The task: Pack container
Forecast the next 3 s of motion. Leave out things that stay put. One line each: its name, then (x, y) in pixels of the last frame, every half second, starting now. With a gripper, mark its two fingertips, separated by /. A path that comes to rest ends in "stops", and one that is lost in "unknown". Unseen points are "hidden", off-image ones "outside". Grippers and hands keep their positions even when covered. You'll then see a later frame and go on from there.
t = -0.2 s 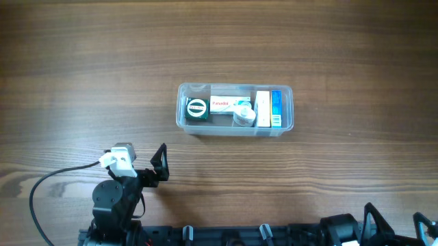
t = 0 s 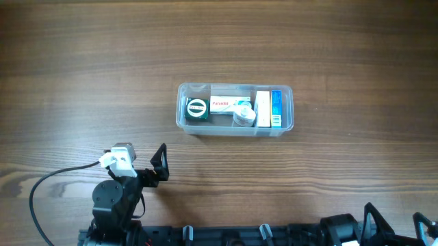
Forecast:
robot's right gripper: (369, 205)/(414, 213) (369, 205)/(414, 213) (328, 142)/(373, 137) (297, 150)/(332, 144) (294, 151)/(326, 147) stops

